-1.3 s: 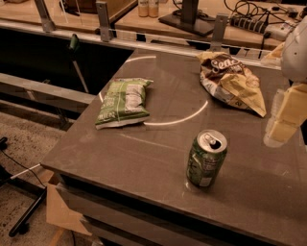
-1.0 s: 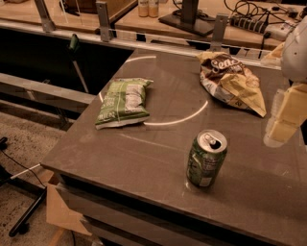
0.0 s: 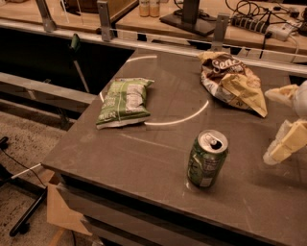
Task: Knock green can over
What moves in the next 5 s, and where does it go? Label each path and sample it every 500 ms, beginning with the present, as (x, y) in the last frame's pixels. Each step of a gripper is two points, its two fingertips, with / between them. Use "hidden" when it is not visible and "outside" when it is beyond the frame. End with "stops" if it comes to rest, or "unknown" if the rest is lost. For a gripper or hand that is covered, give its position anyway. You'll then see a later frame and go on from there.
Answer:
green soda can: (206, 159) (206, 159) (206, 159) (206, 159) (206, 159) (206, 159) (204, 149) (202, 131) (199, 117) (199, 121) (203, 122)
robot gripper: (269, 160)/(267, 94) (269, 171)/(264, 105) (269, 172)/(261, 106) (262, 173)/(252, 106) (244, 193)/(226, 119) (216, 194)/(202, 133) (198, 178)/(192, 132) (195, 154)/(192, 119) (198, 142)/(191, 106) (196, 141)/(188, 107) (199, 141)/(191, 109)

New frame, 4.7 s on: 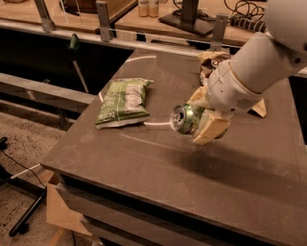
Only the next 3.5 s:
green soda can: (199, 122) (205, 122) (209, 126) (208, 130) (204, 136) (206, 144) (203, 139) (204, 141)
robot gripper: (195, 141)/(188, 108) (200, 142)/(193, 109) (203, 145)/(196, 113) (206, 150)/(197, 112) (211, 161)/(195, 105) (214, 165)/(199, 95) (215, 160)/(207, 88) (236, 143)/(227, 69)

